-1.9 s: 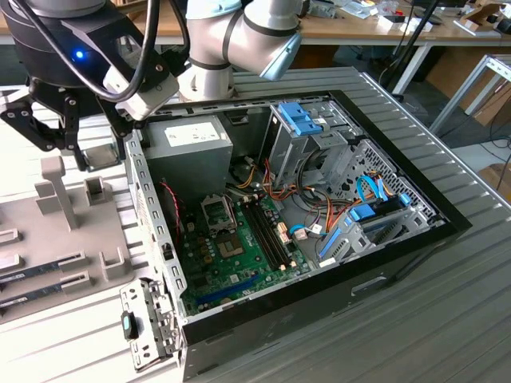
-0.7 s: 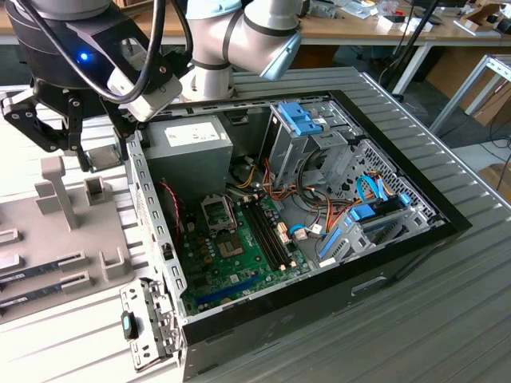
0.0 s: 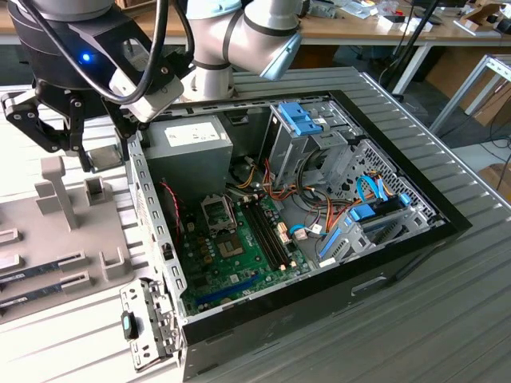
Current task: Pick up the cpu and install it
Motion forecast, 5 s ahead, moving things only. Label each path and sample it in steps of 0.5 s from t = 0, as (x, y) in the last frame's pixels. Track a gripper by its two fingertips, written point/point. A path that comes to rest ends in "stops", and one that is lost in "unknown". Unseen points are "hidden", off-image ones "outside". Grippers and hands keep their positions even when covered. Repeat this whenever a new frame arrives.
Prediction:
silver square CPU: (105, 158) (107, 159) (108, 159) (109, 159) (110, 159) (111, 160) (113, 160) (114, 160) (116, 160) stops
gripper: (121, 156)/(88, 165) (123, 156)/(89, 165) (124, 157)/(91, 166) (125, 157)/(92, 166) (126, 157)/(93, 166) (127, 157)/(94, 166) (129, 158)/(96, 167) (130, 158)/(98, 167) (132, 158)/(100, 167) stops

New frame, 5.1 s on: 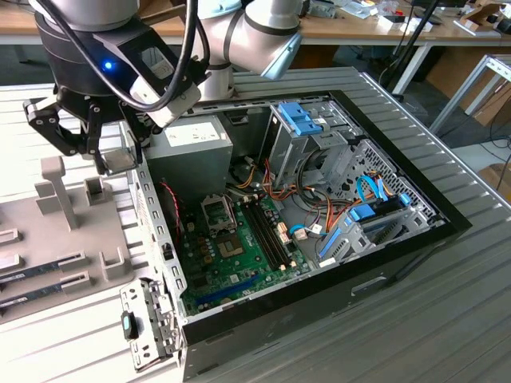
silver square CPU: (119, 161) (120, 161) (121, 161) (123, 161) (124, 162) (125, 162) (126, 162) (127, 162) (129, 163) stops
gripper: (135, 159)/(102, 168) (135, 159)/(103, 168) (137, 159)/(105, 168) (138, 160)/(106, 168) (139, 160)/(107, 169) (140, 160)/(108, 169) (141, 160)/(110, 169) (142, 160)/(111, 169) (144, 161)/(113, 169) stops

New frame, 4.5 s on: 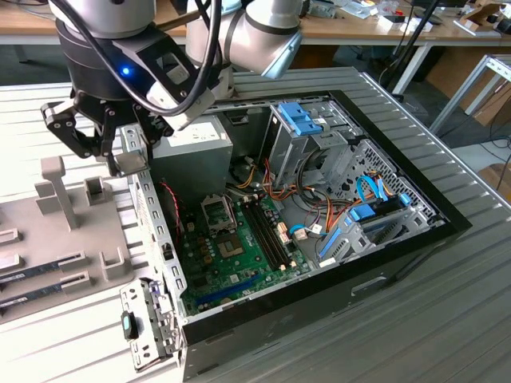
silver square CPU: (131, 163) (133, 163) (135, 163) (138, 163) (140, 164) (142, 164) (145, 164) (147, 164) (149, 164) (151, 164) (154, 164)
gripper: (146, 161)/(114, 169) (147, 161)/(116, 169) (149, 161)/(118, 169) (151, 161)/(120, 170) (153, 161)/(123, 170) (156, 161)/(126, 170) (159, 161)/(129, 170) (161, 161)/(131, 170) (162, 162)/(133, 170) stops

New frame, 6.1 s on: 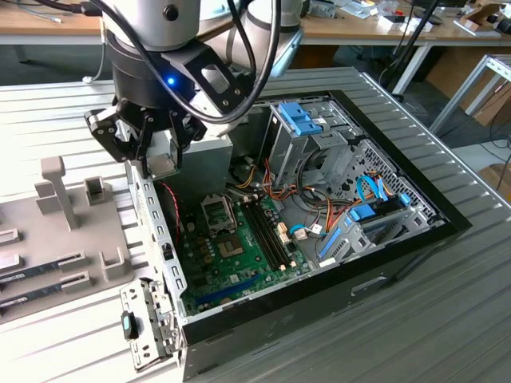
silver square CPU: (161, 165) (164, 166) (166, 166) (167, 167) (169, 167) (171, 168) (174, 168) (177, 169) (180, 170) (183, 171) (186, 172)
gripper: (174, 164)/(145, 172) (176, 164)/(148, 173) (178, 165)/(149, 173) (179, 165)/(151, 174) (181, 165)/(153, 174) (183, 166)/(155, 174) (185, 167)/(158, 175) (188, 168)/(161, 176) (192, 168)/(164, 177) (195, 169)/(167, 177) (197, 170)/(170, 178)

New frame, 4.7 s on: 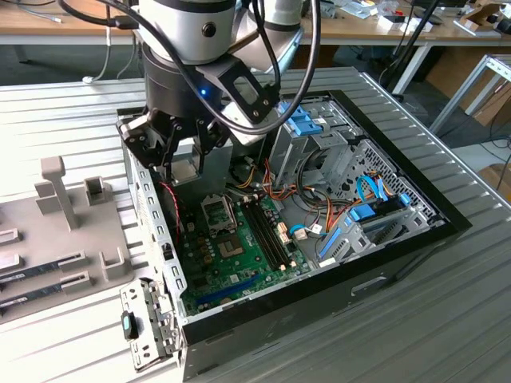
silver square CPU: (184, 172) (187, 172) (189, 173) (191, 174) (192, 175) (194, 176) (195, 178) (196, 179) (198, 180) (200, 181) (201, 183)
gripper: (195, 169)/(168, 178) (199, 170)/(172, 179) (200, 171)/(174, 180) (202, 172)/(176, 181) (204, 173)/(178, 182) (205, 175)/(179, 183) (206, 176)/(180, 184) (208, 177)/(182, 185) (209, 178)/(183, 187) stops

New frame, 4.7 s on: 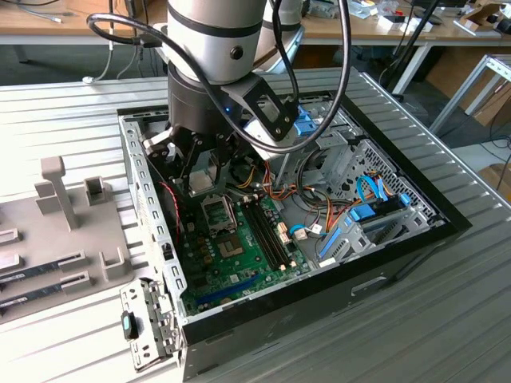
silver square CPU: (200, 182) (202, 183) (204, 184) (205, 185) (207, 186) (208, 187) (210, 189) (211, 190) (213, 191) stops
gripper: (211, 180)/(185, 188) (213, 181)/(187, 189) (214, 182)/(188, 191) (216, 183)/(190, 192) (217, 184)/(191, 193) (218, 185)/(193, 194) (219, 187)/(194, 196) (221, 188)/(196, 197) (222, 189)/(197, 198) stops

